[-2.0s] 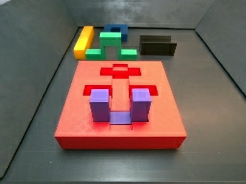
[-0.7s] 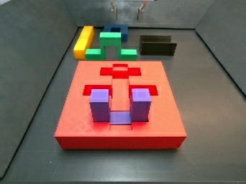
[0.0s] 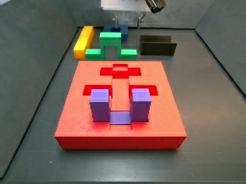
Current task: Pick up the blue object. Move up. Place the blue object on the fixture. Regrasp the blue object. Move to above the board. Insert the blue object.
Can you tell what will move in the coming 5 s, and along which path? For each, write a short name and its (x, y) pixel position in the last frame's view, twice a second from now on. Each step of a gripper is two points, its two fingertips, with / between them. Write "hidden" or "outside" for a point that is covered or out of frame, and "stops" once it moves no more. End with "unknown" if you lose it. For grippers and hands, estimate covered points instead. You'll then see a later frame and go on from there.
blue U-shaped block: (116, 32) (116, 32) (116, 32) (116, 32) (118, 31) (117, 32) (117, 32) (118, 29) (120, 22) (126, 14) (137, 9)
gripper: (138, 28)/(118, 27) (137, 31)/(117, 31) (138, 35)/(118, 34) (137, 36)/(118, 35) (133, 38)/(121, 37) (130, 38)/(121, 37) (129, 38)/(120, 38) (130, 38)/(121, 38) (131, 27)/(122, 26) (139, 20)/(130, 20) (153, 11)/(142, 11)

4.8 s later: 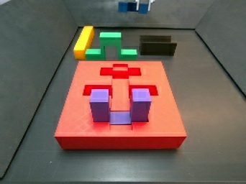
blue U-shaped block: (133, 7) (143, 12) (153, 16) (161, 22) (167, 28) (167, 30) (164, 32) (161, 35) (160, 36) stops
gripper: (149, 11)/(138, 10) (160, 12)/(148, 12) (170, 15)/(158, 16) (179, 16)/(167, 18) (187, 21)/(175, 23) (186, 25)/(174, 28) (183, 27)/(171, 28) (179, 30)/(167, 31) (178, 33)/(167, 34) (185, 32)/(160, 34) (192, 25)/(165, 26)

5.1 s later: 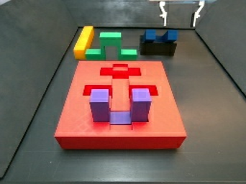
gripper: (192, 26)/(166, 26) (195, 30)/(168, 28) (196, 32)/(168, 30) (197, 32)/(169, 31) (193, 31)/(167, 29) (190, 30)/(164, 27) (189, 33)/(164, 31) (185, 38)/(161, 35) (182, 40)/(158, 37) (175, 38)/(165, 37) (174, 39)/(163, 37)

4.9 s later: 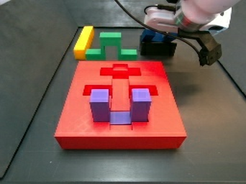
blue U-shaped block: (159, 35) (158, 35) (160, 25) hidden hidden hidden hidden hidden (123, 2) (132, 9) (128, 28)
gripper: (175, 38)/(164, 36) (173, 38)/(163, 36) (173, 36)/(163, 34) outside outside outside outside outside outside outside (149, 27)/(131, 28)

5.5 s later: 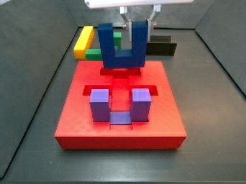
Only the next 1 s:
blue U-shaped block: (123, 46) (122, 51) (119, 55)
gripper: (147, 39)/(131, 40) (146, 45)/(130, 46) (143, 48)/(127, 49)

